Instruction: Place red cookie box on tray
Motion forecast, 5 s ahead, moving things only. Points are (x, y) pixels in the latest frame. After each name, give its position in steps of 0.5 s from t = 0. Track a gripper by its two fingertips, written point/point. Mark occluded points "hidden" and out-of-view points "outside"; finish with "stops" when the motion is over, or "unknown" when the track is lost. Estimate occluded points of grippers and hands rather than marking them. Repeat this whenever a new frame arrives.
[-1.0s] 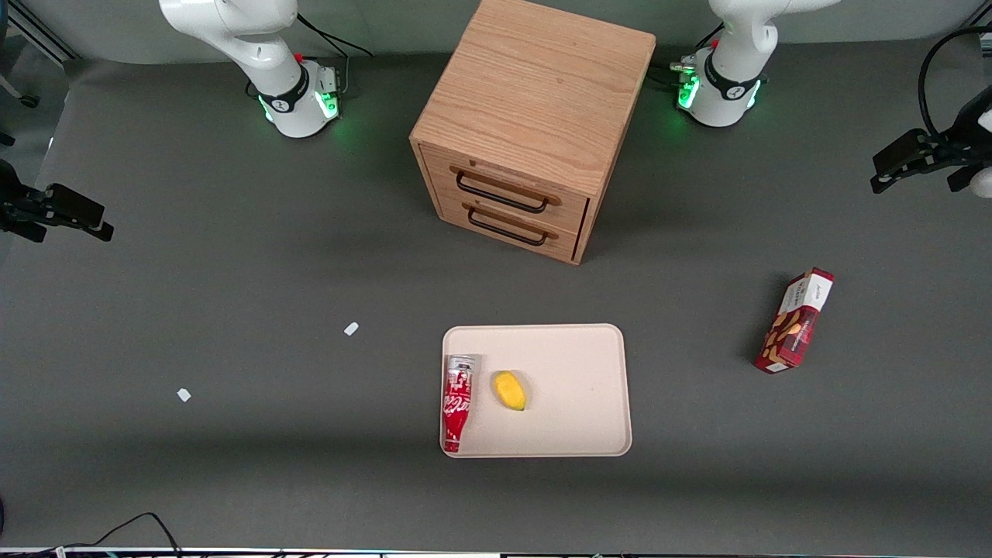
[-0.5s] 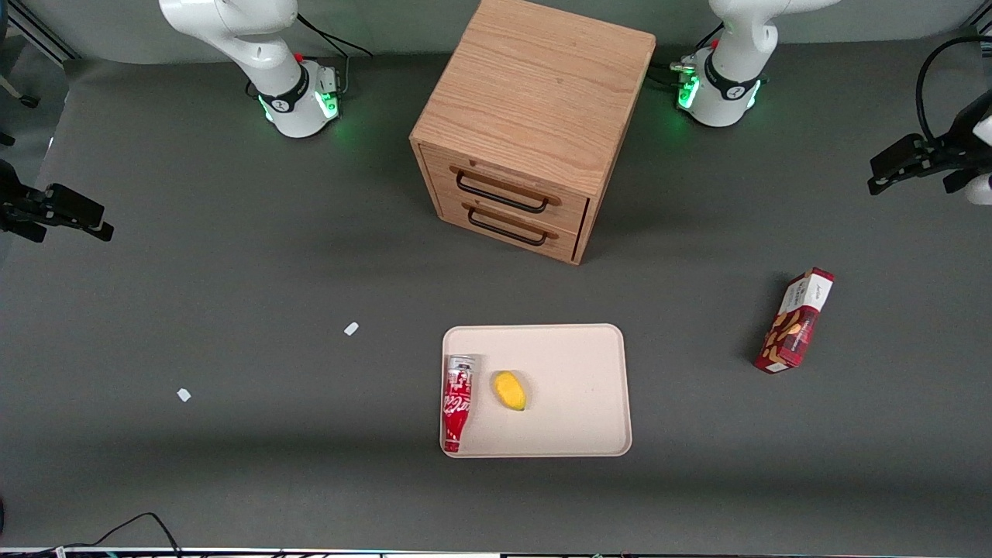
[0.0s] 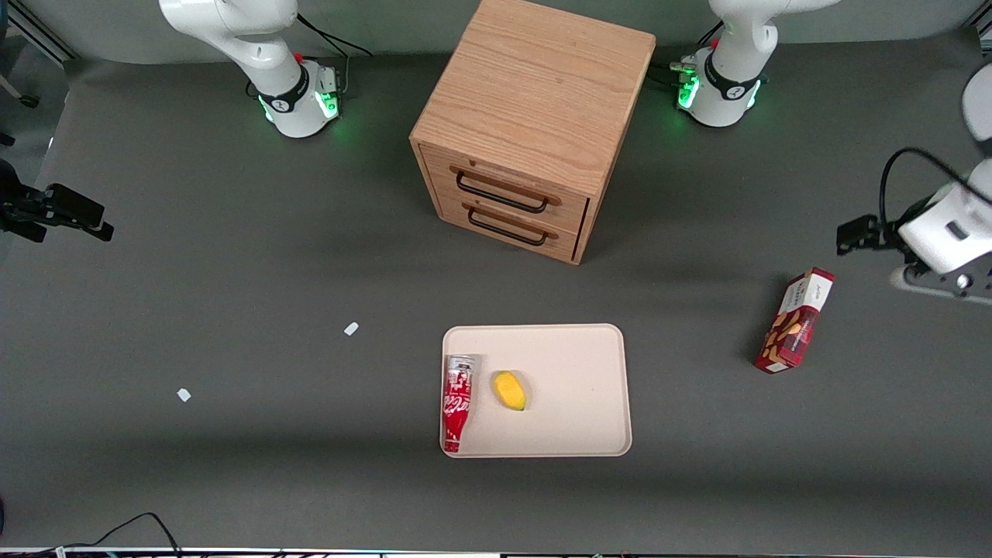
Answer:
red cookie box: (795, 321) (795, 321) (795, 321) (795, 321) (799, 321) (808, 319) (774, 314) (676, 333) (620, 357) (609, 372) (608, 377)
gripper: (841, 248)/(904, 258) (812, 303)/(864, 318) (781, 313)/(826, 330) (781, 316)/(811, 327) (791, 320)/(798, 323) (815, 320)/(821, 322) (770, 310)/(777, 311) (668, 337)/(674, 337) (613, 357)/(619, 357) (605, 374)/(610, 374) (602, 381)/(616, 381)

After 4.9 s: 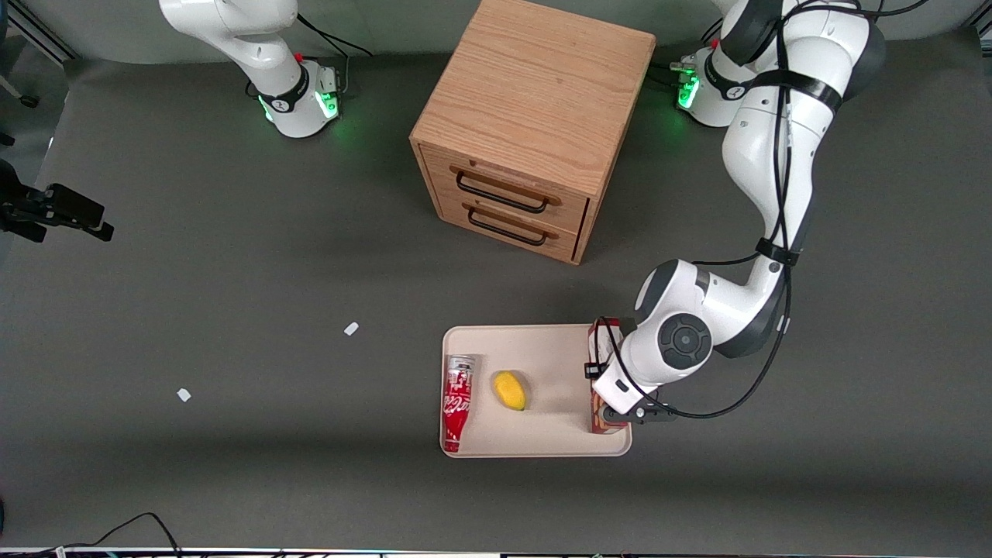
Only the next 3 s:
gripper: (603, 378)/(610, 378) (590, 384)/(629, 385) (588, 388)/(632, 388) (628, 365)/(678, 363) (773, 288)/(831, 286) (860, 209)/(925, 206) (875, 194)/(943, 190)

